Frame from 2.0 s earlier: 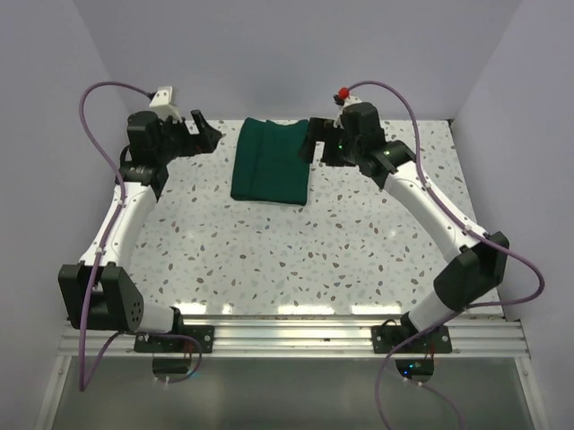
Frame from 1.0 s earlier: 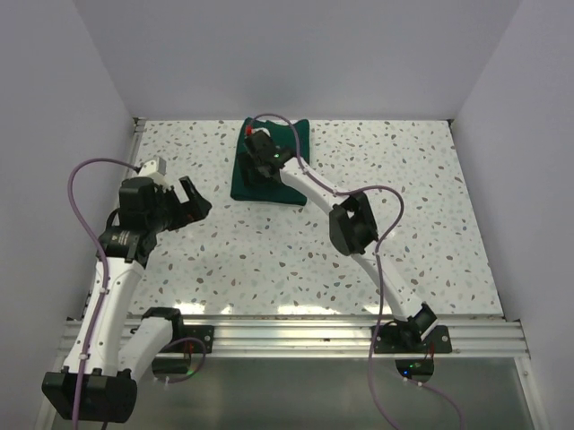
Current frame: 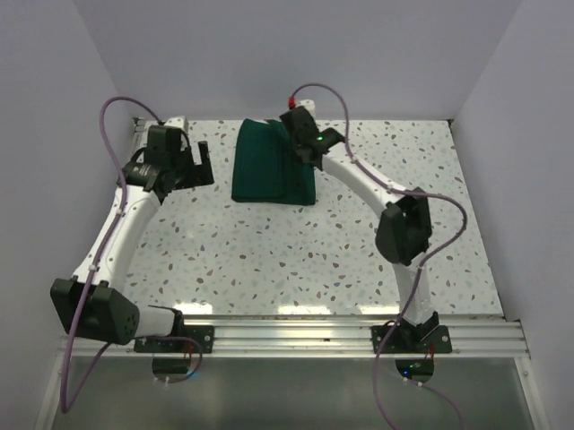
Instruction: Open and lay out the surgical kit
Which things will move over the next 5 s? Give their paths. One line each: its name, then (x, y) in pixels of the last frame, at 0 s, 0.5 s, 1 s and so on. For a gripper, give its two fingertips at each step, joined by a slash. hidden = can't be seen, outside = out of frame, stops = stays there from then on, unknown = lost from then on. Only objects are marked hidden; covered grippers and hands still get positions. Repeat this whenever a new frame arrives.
dark green surgical cloth: (274, 163) (302, 165) (303, 166) (303, 167) (281, 171) (278, 172) (278, 172) (279, 172) stops
robot's left gripper: (178, 181)/(211, 177) (248, 183)/(275, 191) (273, 190)/(294, 198) (277, 191)/(277, 191) (170, 163)/(200, 153) (180, 213)/(211, 206) (181, 218)/(212, 212) (182, 220)/(212, 215) (182, 220)/(212, 214) (181, 227)/(212, 220) (177, 236)/(208, 228)
robot's right gripper: (304, 155)/(304, 155) (361, 190)/(391, 189) (374, 186)/(406, 186) (372, 190)/(404, 189) (351, 151)/(382, 154) (349, 148)/(373, 153) (348, 143)/(365, 147) (356, 144)/(357, 144) (365, 149)/(373, 150) (363, 157)/(381, 160) (368, 159)/(372, 160)

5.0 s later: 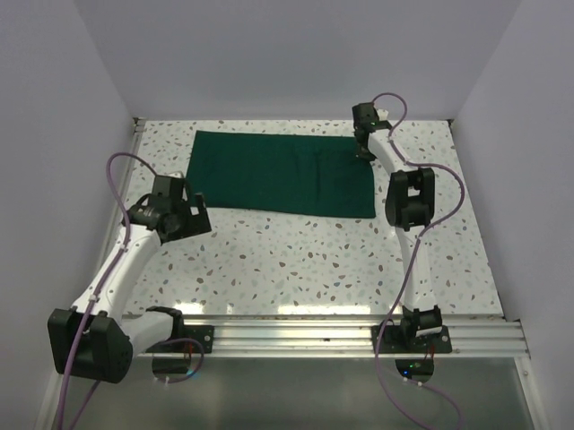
dark green surgical cloth: (283, 174) (283, 174) (283, 174) (285, 178) (284, 200) (275, 228) stops
robot's left gripper: (176, 236)/(207, 229) (175, 231)/(206, 223) (175, 224)/(207, 215) (171, 229)/(203, 220) (167, 208)/(199, 198) (169, 204)/(202, 195) (208, 194)/(234, 188) (223, 172)/(247, 169) (222, 178)/(242, 176) (230, 178)/(243, 176) (242, 179)/(242, 179)
robot's right gripper: (369, 159)/(371, 159) (371, 159)/(371, 159) (370, 153)/(370, 153) (351, 188)/(351, 188) (363, 271)/(363, 271) (361, 278)/(396, 280) (317, 219)/(349, 218) (310, 181)/(327, 183) (313, 181)/(318, 182) (316, 183)/(318, 183) (317, 184)/(317, 184)

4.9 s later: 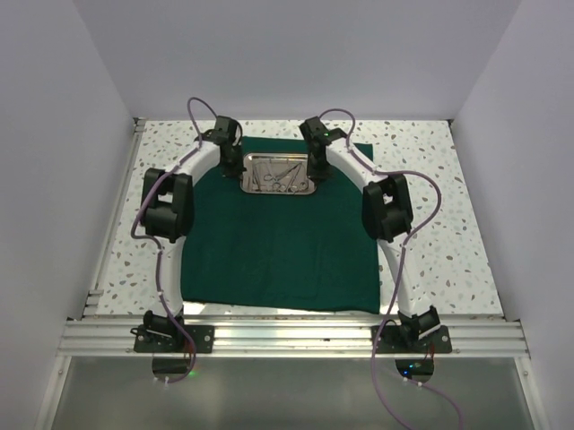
steel instrument tray: (278, 174) (277, 193) (283, 231) (284, 250) stops
slender ring-handled steel forceps: (279, 176) (278, 193) (281, 212) (283, 237) stops
slim steel scalpel handle: (253, 176) (252, 195) (257, 230) (253, 252) stops
steel surgical scissors: (291, 181) (292, 198) (295, 225) (296, 243) (296, 244) (296, 244) (297, 243) stops
slim steel scalpel handle: (257, 176) (256, 195) (268, 229) (266, 249) (265, 250) (265, 250) (265, 250) (265, 250) (266, 250) (266, 248) (263, 252)
robot's left gripper: (242, 178)/(242, 178) (239, 194)/(239, 194) (241, 240)/(241, 240) (216, 251)/(237, 248) (251, 220)/(267, 222) (286, 230)/(300, 237) (289, 229)/(301, 237) (289, 220)/(301, 228) (287, 225)/(299, 233) (290, 227)/(298, 231) (299, 235)/(299, 235)
robot's right gripper: (317, 183)/(317, 183) (320, 199)/(320, 199) (329, 248)/(329, 248) (327, 246)/(355, 241) (312, 228)/(339, 225) (353, 233)/(383, 235) (359, 238)/(389, 239) (359, 238)/(388, 239) stops

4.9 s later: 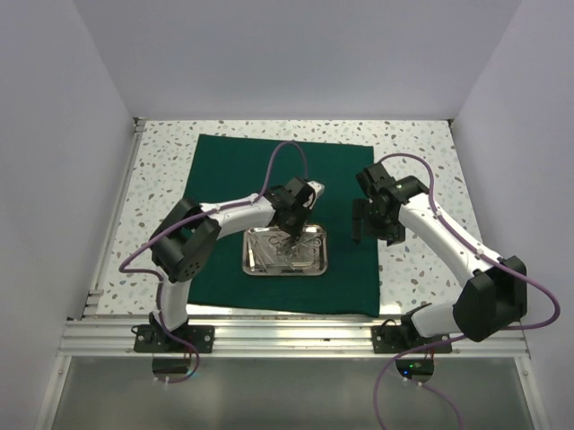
slender ring-handled steel forceps: (285, 237) (276, 220) (242, 178) (232, 173) (231, 173) (231, 173) (231, 173) (231, 173) (231, 173) (231, 173) hidden
slim steel scalpel handle: (251, 253) (252, 256) (252, 257) (252, 257) (252, 257) (252, 257) (252, 257) (252, 257) (254, 258) (243, 248) (267, 194)
robot's left gripper: (297, 234)/(299, 235) (289, 231)/(289, 231) (248, 164)/(248, 164) (226, 166)/(237, 167) (249, 236)/(258, 237) (256, 259)/(263, 259) (253, 258)/(260, 258) (250, 262)/(256, 262) (258, 261)/(259, 261) (242, 252)/(242, 252) (267, 188)/(267, 188)
robot's right gripper: (359, 242)/(387, 243) (358, 241)/(386, 243) (357, 242)/(384, 243) (357, 242)/(384, 243) (351, 240)/(377, 241) (351, 243)/(376, 243) (351, 245)/(377, 244) (351, 245)/(377, 244) (352, 245)/(377, 244) (350, 245)/(375, 244) (349, 249)/(374, 249)

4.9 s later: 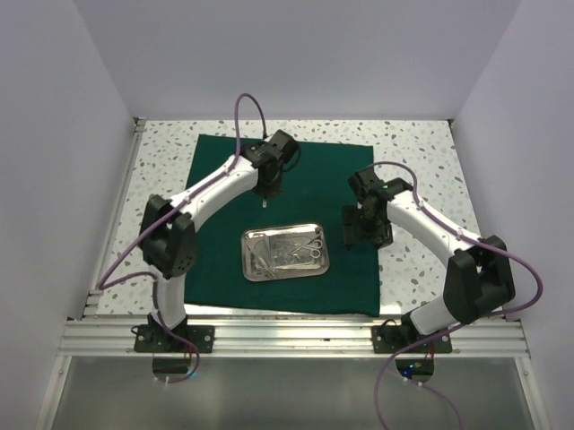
slim steel scalpel handle: (265, 195) (274, 181) (280, 175) stops
steel surgical scissors: (300, 248) (300, 248) (300, 248) (300, 248) (300, 248) (300, 248) (301, 248) (296, 240) (258, 201) (237, 176) (231, 174)
robot's left gripper: (266, 195)/(266, 195) (273, 176)/(273, 176) (271, 182)/(278, 182) (286, 221)/(293, 224) (307, 242)/(315, 245) (307, 238)/(314, 242) (312, 237)/(314, 238) (306, 236)/(308, 236) (264, 179)/(266, 180) (241, 157)/(242, 158) (219, 162)/(233, 163)
robot's right gripper: (349, 249)/(374, 248) (352, 255)/(378, 256) (350, 251)/(375, 251) (329, 239)/(358, 238) (338, 243)/(369, 241) (342, 248)/(372, 246) (343, 249)/(373, 247) (343, 249)/(373, 246) (342, 248)/(372, 246) (343, 250)/(373, 247) (324, 248)/(351, 242)

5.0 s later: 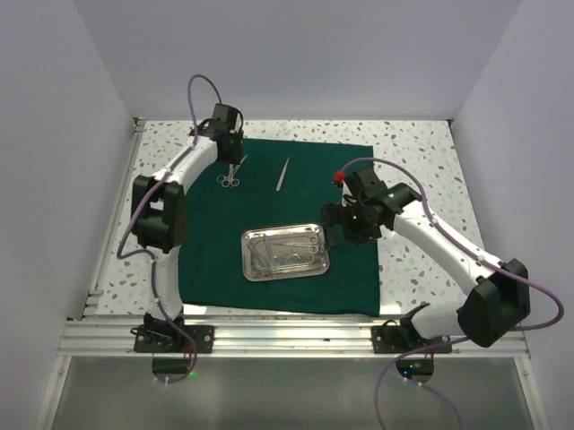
slim steel scalpel handle: (269, 253) (269, 253) (269, 253) (270, 253) (282, 234) (301, 194) (297, 181) (287, 177) stops
robot's left gripper: (221, 161)/(234, 162) (214, 194)/(229, 194) (213, 223)/(228, 222) (197, 231)/(212, 228) (194, 234)/(210, 232) (194, 236)/(210, 234) (196, 238)/(211, 236) (204, 241)/(218, 240) (219, 244)/(233, 244) (250, 261)/(262, 259) (262, 257)/(273, 255)
robot's right gripper: (327, 248)/(355, 242) (299, 246)/(324, 237) (270, 244)/(293, 232) (262, 243)/(277, 237) (270, 239)/(270, 239) (288, 184)/(288, 184) (301, 161)/(301, 161) (284, 168)/(287, 169) (292, 164)/(311, 168) (322, 170)/(343, 172) (333, 189)/(356, 190)

